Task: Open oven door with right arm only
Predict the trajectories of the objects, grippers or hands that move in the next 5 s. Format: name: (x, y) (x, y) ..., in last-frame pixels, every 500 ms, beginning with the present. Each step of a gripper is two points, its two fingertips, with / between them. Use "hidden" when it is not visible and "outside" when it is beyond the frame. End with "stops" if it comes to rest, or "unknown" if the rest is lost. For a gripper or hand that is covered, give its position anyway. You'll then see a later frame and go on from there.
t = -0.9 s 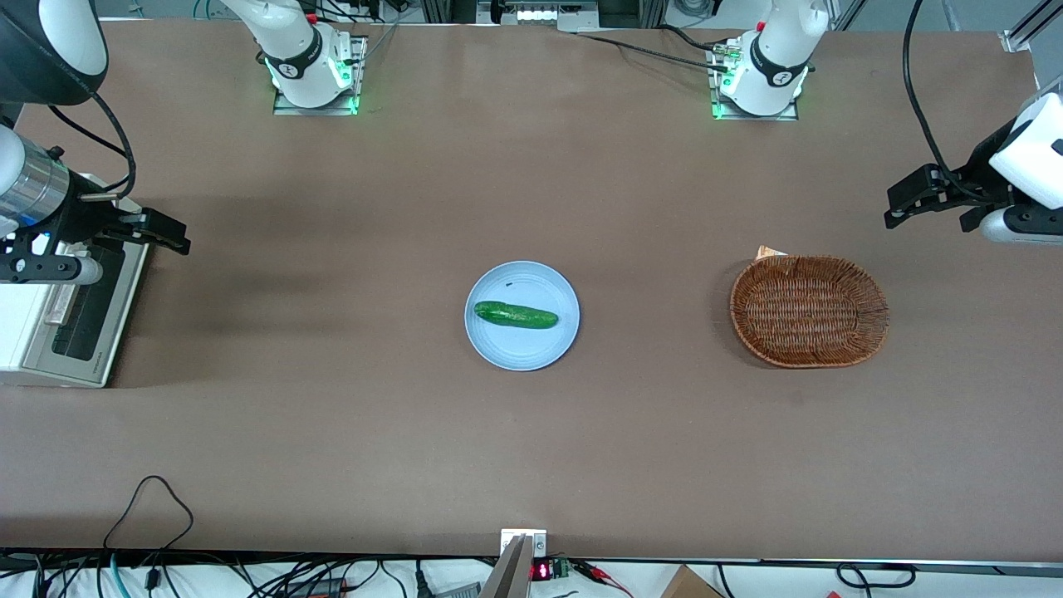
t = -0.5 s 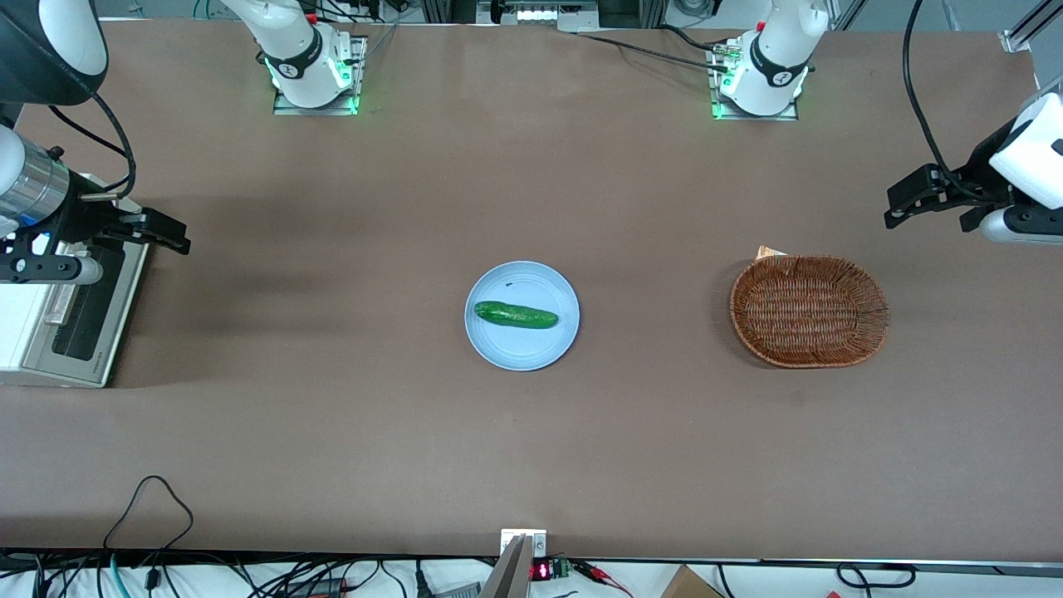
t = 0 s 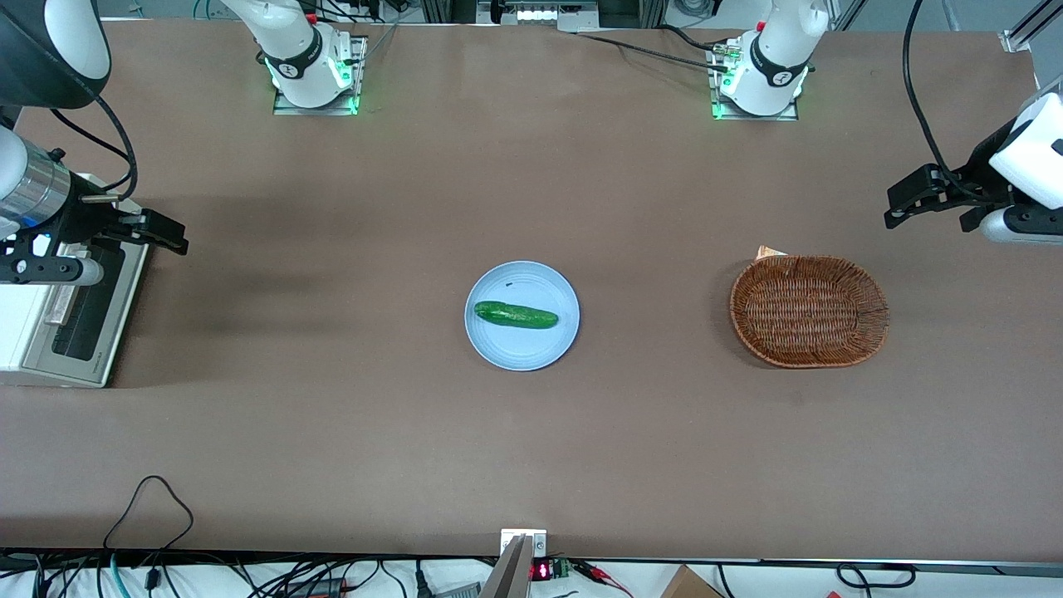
left gripper: (186, 251)/(183, 229) (170, 251)/(167, 232) (153, 252)/(152, 235) (136, 252)/(136, 237) (103, 272)/(105, 256) (83, 288)/(86, 269) (75, 295)/(79, 275) (69, 299)/(73, 279) (65, 302)/(70, 283) (70, 303)/(75, 284) (88, 304)/(93, 286)

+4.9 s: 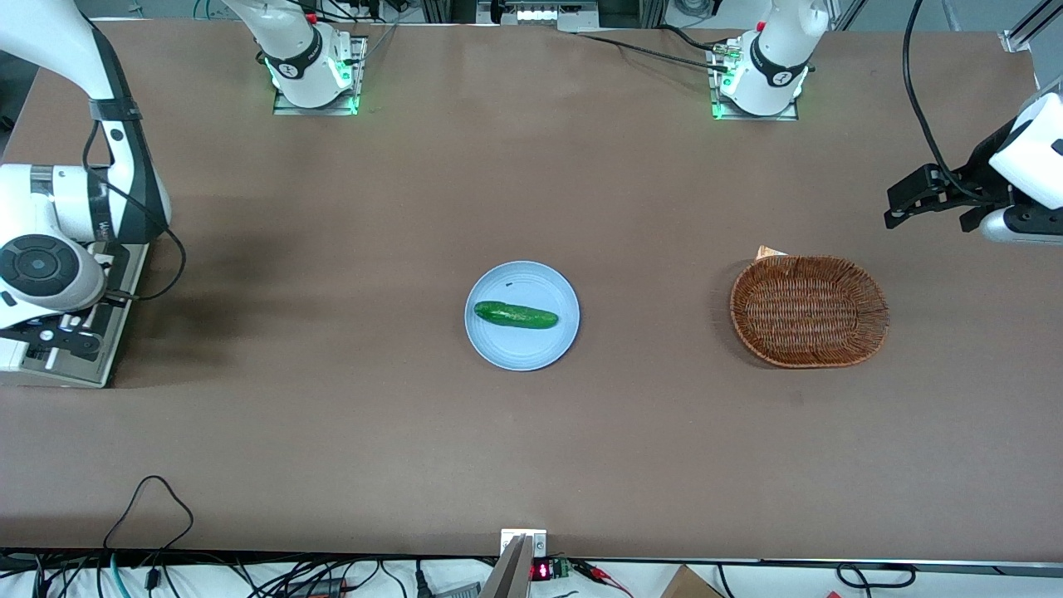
oven door with glass window: (98, 307) (114, 307) (131, 309) (144, 311) (154, 313) stops
left gripper: (81, 304)/(86, 286) (111, 306)/(116, 288) (144, 311)/(149, 292) (166, 315)/(171, 297) (185, 319)/(190, 300) (197, 321)/(202, 302) (209, 320)/(214, 302) (219, 317)/(224, 299) (214, 304)/(218, 285) (205, 269)/(207, 248) (194, 249)/(193, 227)

